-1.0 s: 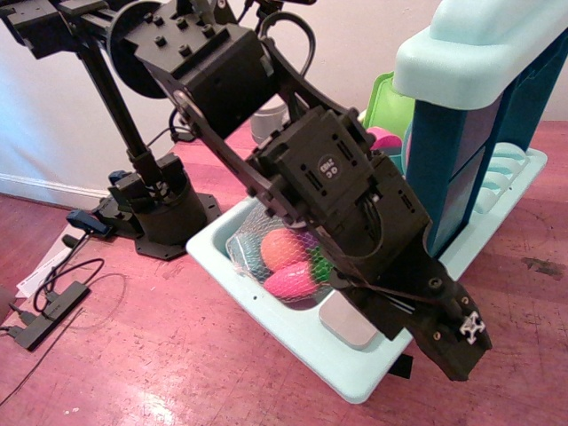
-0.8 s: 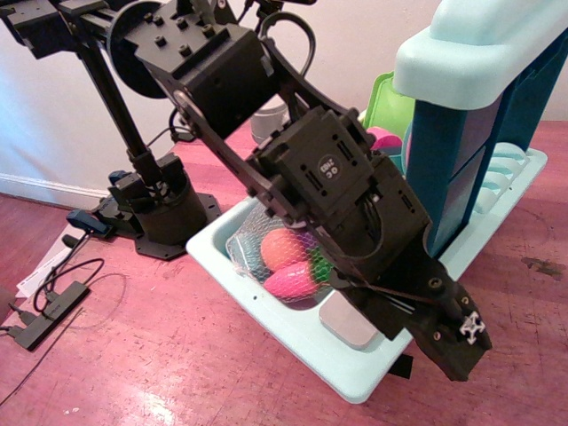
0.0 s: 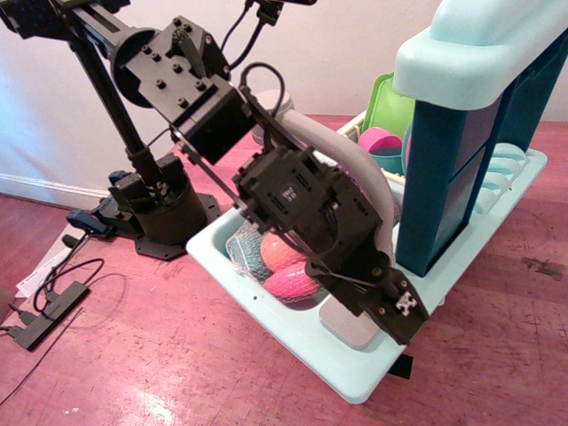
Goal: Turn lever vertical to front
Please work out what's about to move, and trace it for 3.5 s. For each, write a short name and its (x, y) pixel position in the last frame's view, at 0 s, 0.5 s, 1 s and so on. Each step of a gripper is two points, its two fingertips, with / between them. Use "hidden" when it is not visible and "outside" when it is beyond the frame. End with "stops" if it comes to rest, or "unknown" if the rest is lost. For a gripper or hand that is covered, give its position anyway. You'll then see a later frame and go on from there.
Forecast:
gray faucet lever: hidden (358, 280) (354, 281) (347, 285) stops
black robot gripper: (406, 343)/(423, 319) (398, 313)/(416, 291) (378, 304)/(395, 282) (303, 281)/(317, 264) (254, 255)/(269, 239) (238, 244)/(252, 228) stops

